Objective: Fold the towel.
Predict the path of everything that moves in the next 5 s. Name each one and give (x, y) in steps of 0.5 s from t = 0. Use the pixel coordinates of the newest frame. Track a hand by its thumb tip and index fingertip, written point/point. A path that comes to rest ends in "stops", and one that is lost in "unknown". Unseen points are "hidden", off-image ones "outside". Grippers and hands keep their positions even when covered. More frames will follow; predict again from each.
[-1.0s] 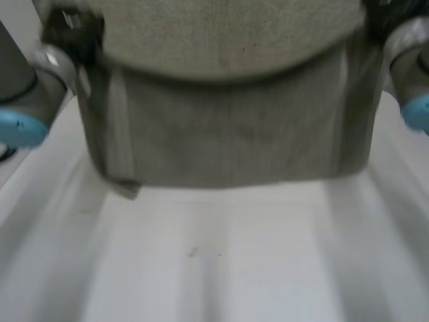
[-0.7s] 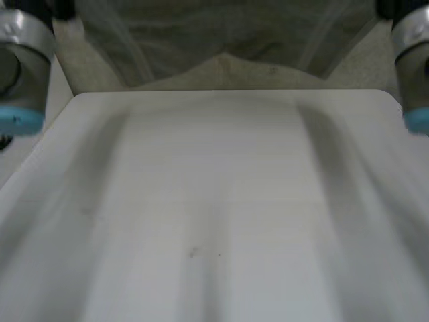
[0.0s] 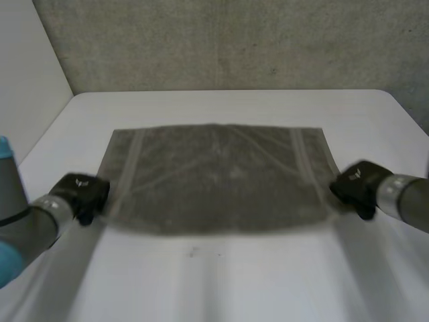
gray towel: (220, 180) (225, 188) (220, 165) (223, 170) (223, 170) (228, 172) (261, 180) (257, 182) (241, 182) (227, 185) (216, 192)
left robot hand: (86, 222)/(101, 209) (90, 193)/(107, 174) (112, 152)/(121, 133) (115, 149)/(131, 102) (121, 173)/(132, 112) (121, 182)/(130, 120) (120, 184)/(130, 121) (137, 188)/(149, 126) (159, 193)/(174, 132) (166, 190)/(181, 129) (151, 176)/(163, 112)
right robot hand: (366, 216)/(342, 200) (360, 192)/(334, 170) (330, 146)/(322, 126) (336, 129)/(323, 80) (343, 182)/(331, 143) (362, 194)/(350, 173) (370, 138)/(362, 118) (348, 154)/(338, 132) (319, 190)/(307, 166) (282, 209)/(266, 180) (233, 203)/(209, 164)

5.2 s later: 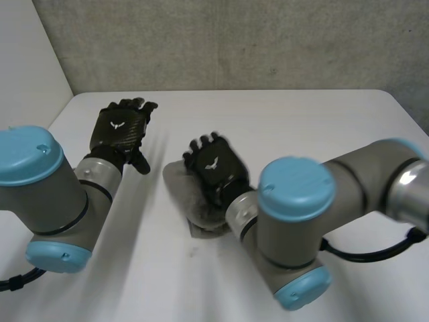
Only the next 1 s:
left robot hand: (145, 170)/(156, 105) (163, 193)/(174, 131) (179, 229)/(194, 174)
right robot hand: (213, 201)/(187, 157) (238, 193)/(215, 140) (251, 195)/(231, 146)

